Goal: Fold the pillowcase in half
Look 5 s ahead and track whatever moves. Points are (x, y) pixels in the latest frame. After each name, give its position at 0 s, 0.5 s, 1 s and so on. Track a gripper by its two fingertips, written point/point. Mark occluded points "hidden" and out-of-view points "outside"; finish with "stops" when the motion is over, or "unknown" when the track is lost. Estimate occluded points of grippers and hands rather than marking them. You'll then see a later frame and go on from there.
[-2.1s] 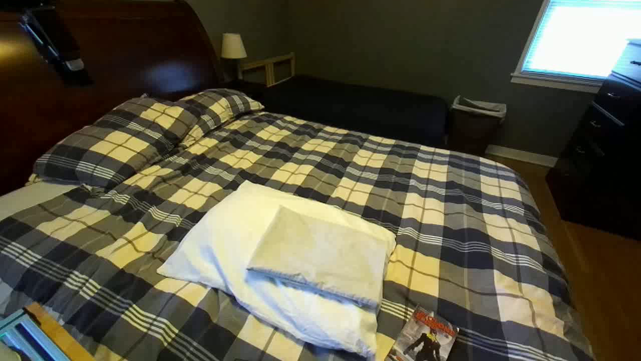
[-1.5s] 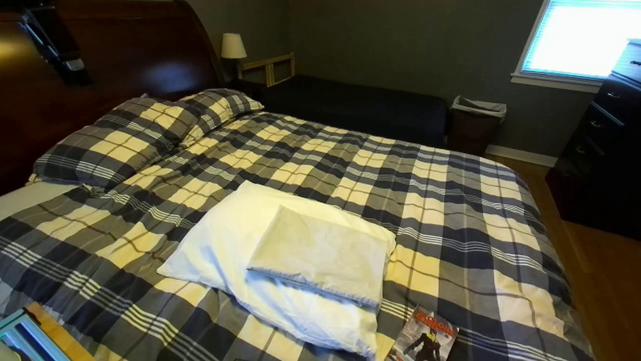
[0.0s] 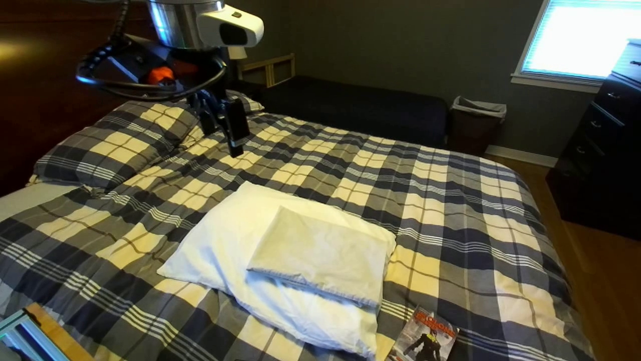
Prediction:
gripper: (239, 155)/(213, 134) (257, 172)/(226, 152) (303, 198)/(266, 181) (339, 221)/(305, 203) (348, 226)/(314, 208) (352, 232)/(320, 212) (362, 242)/(332, 221) (372, 258)/(345, 236) (386, 272)/(358, 250) (393, 279)/(365, 259) (385, 278)/(359, 257)

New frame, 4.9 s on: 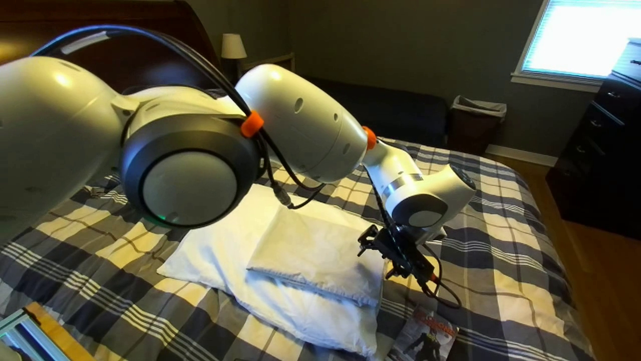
light gray pillowcase: (322, 255) (322, 255) (322, 256) (320, 254) (316, 253) (306, 251) (299, 250) (296, 250) (293, 250) stops
gripper: (387, 278)/(361, 257) (384, 281)/(359, 261) (382, 281)/(361, 264) (374, 274)/(367, 268) (368, 259)/(366, 258) (346, 244)/(344, 243) (323, 236)/(321, 235) (304, 232)/(302, 231) (295, 231)/(293, 229) (292, 230)/(291, 228) (277, 228)/(276, 227)

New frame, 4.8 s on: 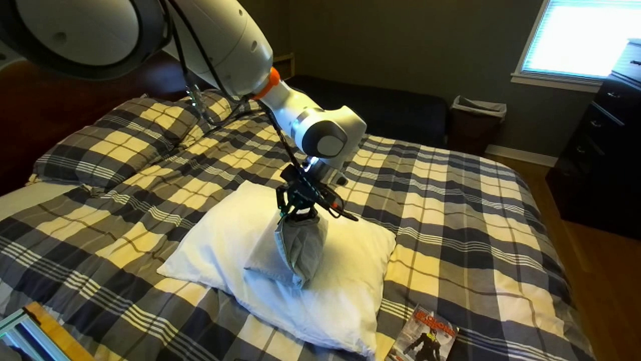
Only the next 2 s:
gripper: (283, 227)/(281, 226) (269, 230)/(267, 229) (267, 228)/(266, 227) (266, 229)/(256, 224) (279, 224)/(254, 211)

